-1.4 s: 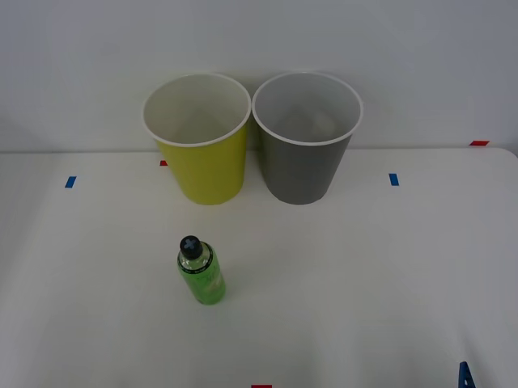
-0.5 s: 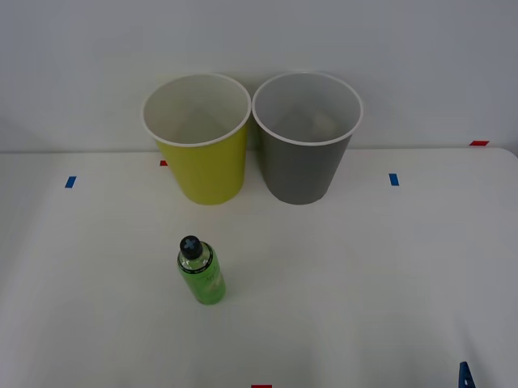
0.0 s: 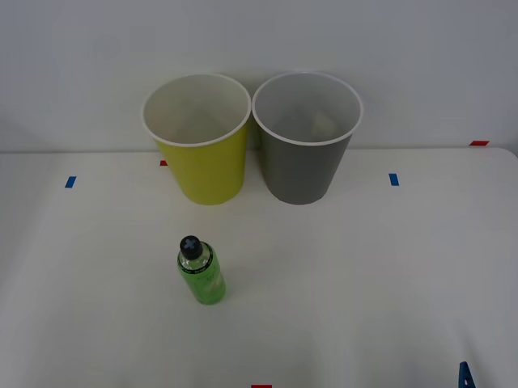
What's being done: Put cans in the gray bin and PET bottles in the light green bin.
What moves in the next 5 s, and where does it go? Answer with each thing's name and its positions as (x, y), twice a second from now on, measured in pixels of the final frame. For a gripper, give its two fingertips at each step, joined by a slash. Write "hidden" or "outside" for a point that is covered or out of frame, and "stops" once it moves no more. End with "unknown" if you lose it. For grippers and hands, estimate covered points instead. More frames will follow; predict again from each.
robot's left gripper: outside outside outside outside outside/(44, 374) (139, 376)/(85, 341) (164, 356)/(117, 313) (189, 333)/(145, 290) (200, 310)/(157, 270) (219, 296)/(177, 258) (228, 287)/(186, 249)

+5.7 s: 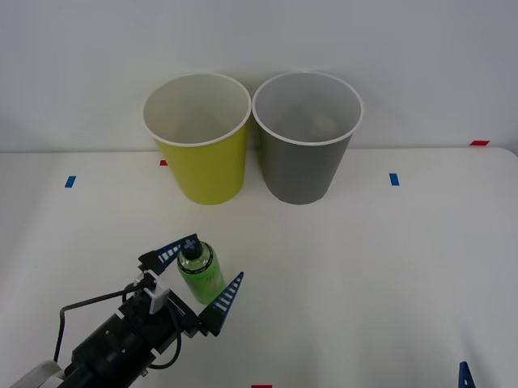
green PET bottle with black cap: (202, 271) (207, 274) (205, 268) (190, 247) (148, 209) (119, 161) (89, 113) (82, 65) (119, 27) (153, 20) (181, 27)
robot's left gripper: (240, 274)/(198, 239) (229, 262)/(212, 248) (227, 258)/(218, 251) (211, 230)/(201, 224) (163, 191)/(151, 186) (122, 148)/(109, 144) (96, 100)/(81, 96) (95, 30)/(81, 27) outside outside (196, 1)/outside

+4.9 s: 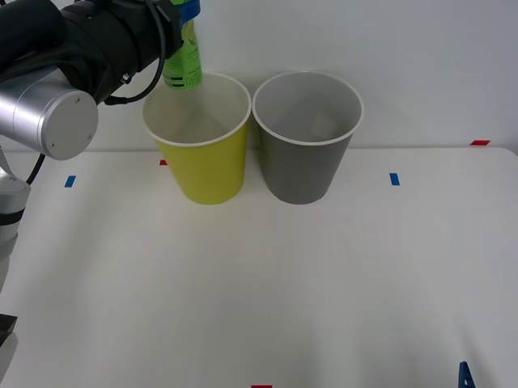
green PET bottle with black cap: (174, 24) (195, 32) (204, 52) (207, 90) (202, 117) (197, 141) stops
robot's left gripper: outside (212, 8)/(200, 6) (213, 10)/(200, 7) (222, 18)/(165, 4) (181, 76)/(119, 56) (164, 134)/(102, 112) (149, 178)/(88, 159) (134, 206)/(72, 192) (132, 215)/(68, 199) (130, 270)/(67, 256) (128, 319)/(61, 307)

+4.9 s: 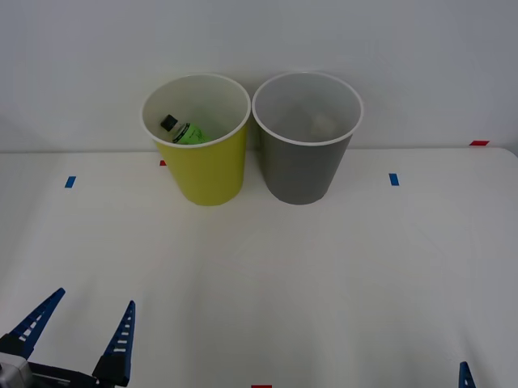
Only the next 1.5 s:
robot's left gripper: (129, 308)/(64, 296) (119, 346)/(49, 334) (113, 363)/(41, 354) (112, 363)/(41, 354)

